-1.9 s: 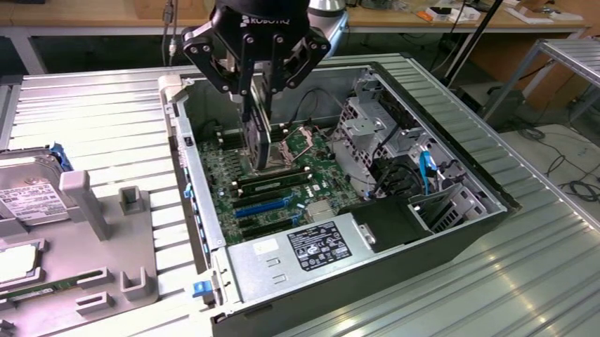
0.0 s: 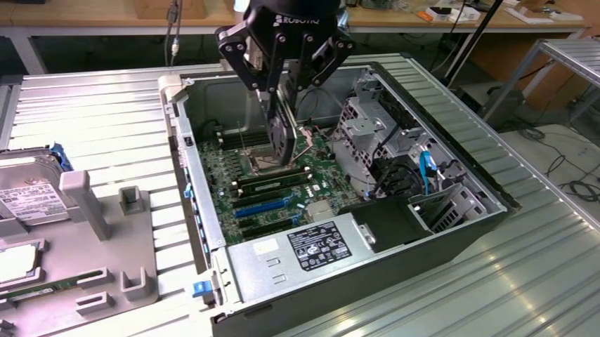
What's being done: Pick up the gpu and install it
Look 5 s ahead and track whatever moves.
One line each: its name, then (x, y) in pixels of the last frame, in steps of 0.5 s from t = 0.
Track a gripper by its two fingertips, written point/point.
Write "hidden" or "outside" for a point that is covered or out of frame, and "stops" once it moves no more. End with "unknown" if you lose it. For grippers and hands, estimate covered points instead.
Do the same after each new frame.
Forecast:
graphics card: (278, 120) (284, 118) (289, 117) (295, 116) (301, 115) (308, 114) (315, 112) (324, 111) (334, 109) (344, 107) (346, 107)
gripper: (285, 110)/(271, 111) (292, 109)/(278, 110) (296, 108)/(282, 110) (301, 108)/(287, 109) (307, 107)/(294, 108) (312, 106)/(298, 107) (321, 105)/(308, 106) (331, 104)/(319, 105) (342, 102)/(330, 103) (354, 101)/(342, 102) (357, 100)/(345, 101)

